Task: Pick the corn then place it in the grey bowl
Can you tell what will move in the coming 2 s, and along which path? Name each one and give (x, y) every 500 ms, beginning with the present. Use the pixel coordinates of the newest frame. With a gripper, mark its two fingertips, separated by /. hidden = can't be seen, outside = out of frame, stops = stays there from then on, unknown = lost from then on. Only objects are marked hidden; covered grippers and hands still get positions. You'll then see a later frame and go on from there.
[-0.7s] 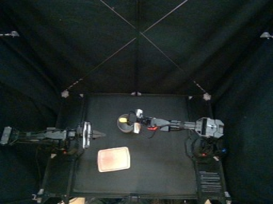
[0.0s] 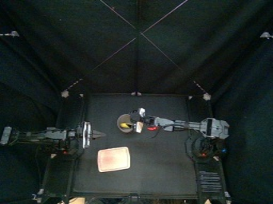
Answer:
right gripper: (129, 114)/(126, 124) (139, 123)/(139, 135) (148, 126)/(148, 138) (157, 129)/(157, 141) (164, 131)/(164, 143)

